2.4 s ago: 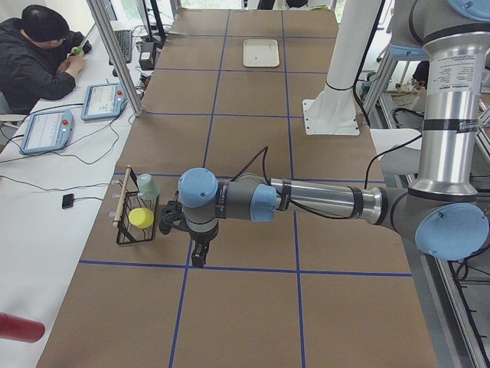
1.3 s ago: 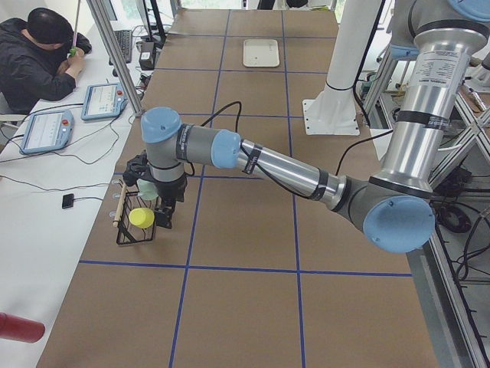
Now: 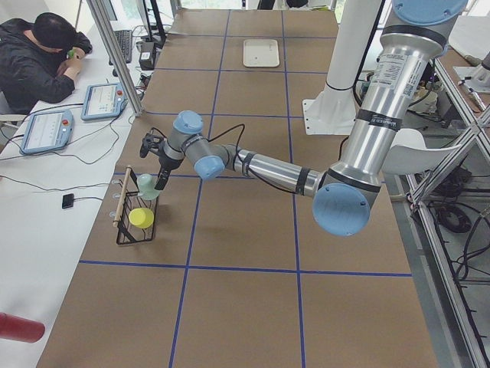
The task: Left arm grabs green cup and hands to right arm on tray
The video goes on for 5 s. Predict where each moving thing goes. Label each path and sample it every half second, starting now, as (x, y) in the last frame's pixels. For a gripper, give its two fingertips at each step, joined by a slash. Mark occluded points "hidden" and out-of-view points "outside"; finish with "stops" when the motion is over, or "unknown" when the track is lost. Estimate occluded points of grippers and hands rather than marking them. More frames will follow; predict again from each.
robot's left gripper: (158, 187)/(164, 169) (155, 189)/(159, 171) (151, 189)/(155, 171) (147, 188)/(151, 171) (144, 189)/(148, 172) (144, 190)/(147, 174) (144, 190)/(147, 174) (144, 191)/(147, 175) (144, 190)/(147, 176) (143, 188)/(146, 176) (140, 184)/(143, 171)

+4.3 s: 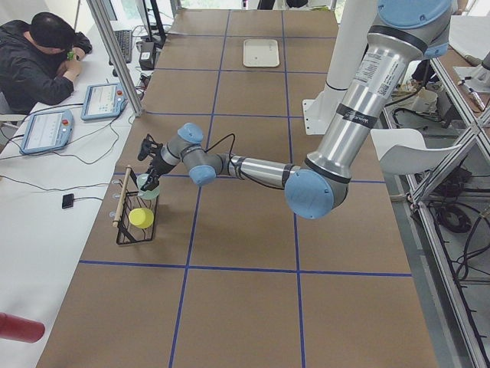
pale green cup: (148, 186) (145, 182) (142, 178) (139, 173) (139, 164) (139, 155) (143, 142) (150, 127) hidden hidden hidden
robot's left gripper: (143, 189)/(146, 177) (141, 186)/(144, 174) (138, 181)/(140, 169) (134, 178)/(137, 165) (134, 170)/(137, 156) (134, 160)/(137, 146) (134, 150)/(135, 135) (152, 132)/(148, 117) (179, 111)/(172, 97) (196, 95)/(186, 82) (213, 79)/(203, 67)
robot's right gripper: (244, 6)/(243, 1) (244, 6)/(243, 1) (244, 6)/(244, 1) (244, 6)/(244, 1) (244, 5)/(243, 0) (234, 2)/outside (222, 5)/(221, 0) (213, 11)/(213, 8) (211, 22)/(212, 23) (218, 25)/(217, 30) (229, 29)/(226, 39)

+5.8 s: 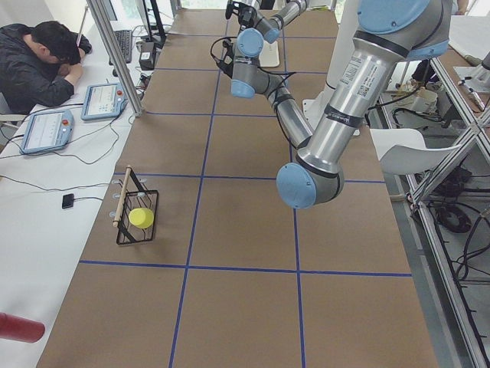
robot's left gripper: (241, 62)/(230, 51) (242, 59)/(229, 52) (242, 57)/(228, 50) (245, 55)/(232, 49) (248, 53)/(234, 48) (252, 52)/(238, 47) stops
robot's right gripper: (240, 34)/(236, 48) (241, 33)/(237, 47) (244, 34)/(239, 48) (244, 35)/(239, 49) (245, 38)/(241, 51) (245, 39)/(241, 51) (245, 41)/(242, 52) (245, 42)/(242, 53) stops

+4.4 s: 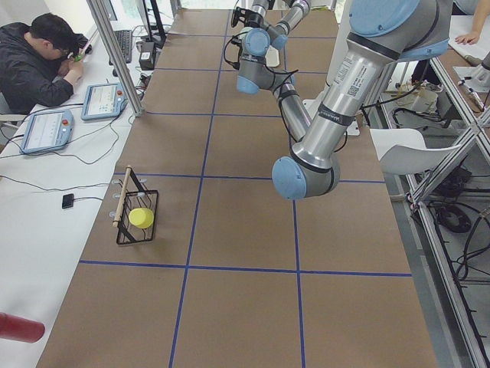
pale green cup: (246, 38) (246, 38) (247, 38) (247, 40) (246, 41) (241, 47) (232, 56) (220, 54) (218, 48) (218, 42) (224, 39)
robot's left gripper: (253, 49)/(239, 44) (254, 50)/(240, 45) (254, 51)/(240, 46) (254, 51)/(240, 46) (256, 54)/(237, 46) (256, 53)/(237, 46) (256, 54)/(237, 46) (252, 58)/(235, 45) (243, 67)/(231, 49) (231, 84)/(223, 63) (217, 95)/(212, 74)
robot's right gripper: (245, 45)/(244, 52) (245, 46)/(244, 51) (245, 47)/(244, 50) (245, 49)/(245, 50) (245, 50)/(245, 50) (244, 50)/(243, 51) (233, 54)/(232, 55) (218, 53)/(218, 53) (213, 47)/(213, 47) (212, 38)/(212, 38) (219, 34)/(219, 33)

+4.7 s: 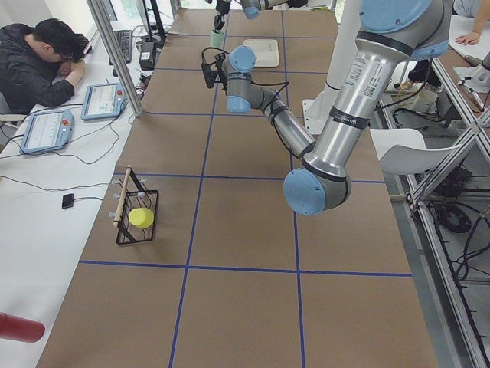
pale green cup: (217, 40) (228, 38) (239, 36) (249, 35) (257, 41) (260, 44) (261, 46) stops
robot's left gripper: (225, 88)/(219, 66) (213, 98)/(209, 77) (205, 106)/(201, 85) (202, 114)/(200, 93) (202, 123)/(200, 102) (202, 132)/(200, 111) (202, 135)/(200, 114) (202, 142)/(200, 121) (202, 148)/(201, 127) (199, 165)/(199, 144) (196, 192)/(201, 171)
robot's right gripper: (214, 36)/(214, 35) (223, 33)/(223, 32) (235, 31)/(235, 31) (248, 30)/(247, 30) (254, 36)/(254, 36) (257, 41)/(257, 40) (257, 44)/(257, 43) (258, 45)/(254, 41) (254, 35)/(248, 29) (249, 24)/(245, 19) (247, 17)/(244, 11)

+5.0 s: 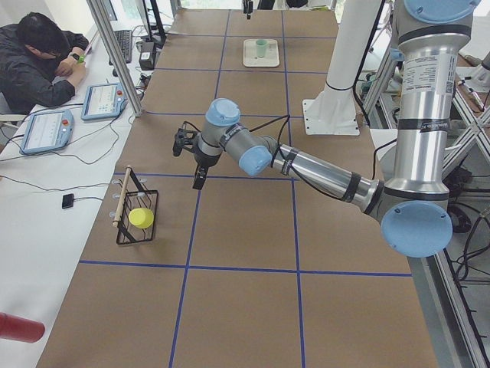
robot's left gripper: (195, 191)/(201, 170) (207, 222)/(214, 201) (213, 244)/(218, 221) (220, 251)/(225, 228) (218, 260)/(225, 236) (223, 266)/(228, 239) stops
robot's right gripper: (247, 17)/(244, 12) (243, 14)/(242, 8) (243, 14)/(242, 8) (239, 9)/(239, 3) stops

